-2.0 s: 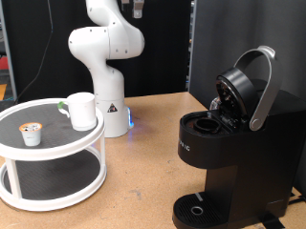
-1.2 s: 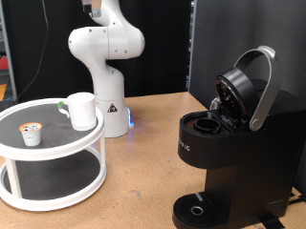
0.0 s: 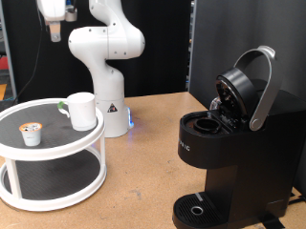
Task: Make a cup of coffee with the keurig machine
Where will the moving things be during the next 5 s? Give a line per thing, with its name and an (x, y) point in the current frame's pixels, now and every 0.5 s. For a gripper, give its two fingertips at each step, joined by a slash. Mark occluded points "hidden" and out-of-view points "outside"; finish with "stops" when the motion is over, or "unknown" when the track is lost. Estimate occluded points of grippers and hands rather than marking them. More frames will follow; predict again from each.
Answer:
white coffee pod with orange rim: (31, 134) (31, 134) (31, 134) (31, 134) (31, 134) (31, 134) (31, 134) (31, 134) (31, 134) (31, 133) (35, 118)
white robot gripper: (56, 40)/(51, 32) (22, 53)/(22, 44) (15, 64)/(15, 54) (12, 78)/(13, 67) (17, 99)/(18, 86) (21, 120)/(22, 106) (26, 134)/(27, 119) (30, 137)/(31, 122) (30, 137)/(31, 124) (30, 134)/(30, 126) (33, 119)/(34, 111)

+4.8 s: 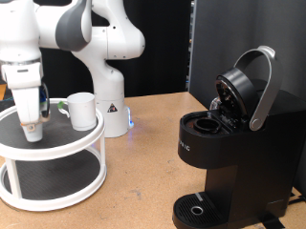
white coffee pod with orange rim: (32, 129) (39, 102) (51, 99) (76, 94) (108, 90) (128, 88) (143, 85) (153, 86) (167, 85) (177, 83) (184, 87)
white robot gripper: (31, 131)/(32, 123) (37, 100)/(37, 94) (48, 97)/(47, 91) (72, 92)/(70, 86) (104, 89)/(101, 83) (125, 87)/(120, 81) (141, 85)/(136, 79) (152, 86)/(146, 80) (167, 85)/(159, 79) (177, 83)/(168, 77) (185, 87)/(176, 80)

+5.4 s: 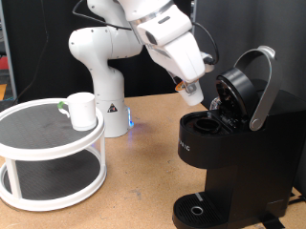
white coffee pod with orange rim: (190, 92) (196, 97) (203, 103) (205, 108) (204, 113) (203, 118) (206, 121) (206, 123) stops
white robot gripper: (192, 91)/(182, 85) (198, 97)/(188, 90) (205, 103)/(195, 96) (207, 109)/(197, 101) (206, 114)/(196, 107) (206, 119)/(196, 111) (209, 123)/(199, 115) (214, 126)/(198, 113) (214, 125)/(194, 109) (198, 112)/(180, 98) (192, 105)/(175, 91)

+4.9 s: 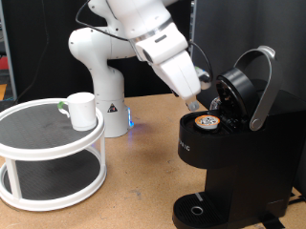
black Keurig lid with silver handle: (248, 89) (248, 89) (248, 89) (248, 89) (248, 89) (248, 89) (248, 89) (248, 89) (248, 89) (245, 89) (239, 89)
white robot gripper: (194, 109)/(177, 95) (182, 86)/(168, 74) (191, 76)/(175, 65) (212, 67)/(194, 57) (238, 57)/(217, 47) (260, 47)/(235, 39) (268, 40)/(254, 36) (274, 41)/(265, 39) (278, 47)/(272, 46) (273, 49)/(268, 48) (258, 50)/(253, 49)

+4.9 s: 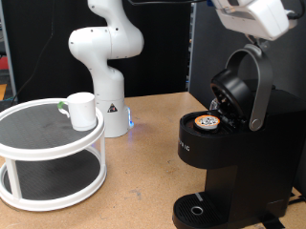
black Keurig lid with silver handle: (242, 88) (229, 94) (224, 103) (221, 110) (220, 115) stops
white robot gripper: (264, 49)/(260, 48) (231, 57)/(227, 56) (208, 75)/(204, 73) (192, 99)/(188, 97) (182, 116)/(179, 114) (181, 121)/(178, 119) (181, 122)/(178, 120) (175, 113)/(173, 111) (182, 89)/(179, 87) (175, 86)/(176, 84) (169, 82)/(171, 79)

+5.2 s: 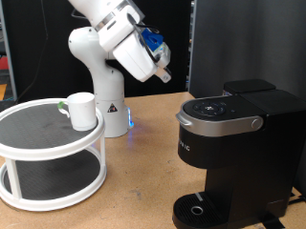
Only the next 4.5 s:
white robot gripper: (167, 80)/(169, 78) (160, 66)/(161, 62) (161, 59)/(163, 55) (142, 51)/(144, 48) (124, 44)/(126, 40) (105, 37)/(107, 34) (86, 34)/(88, 30) (72, 33)/(74, 29) (62, 35)/(65, 31) (52, 38)/(55, 34)

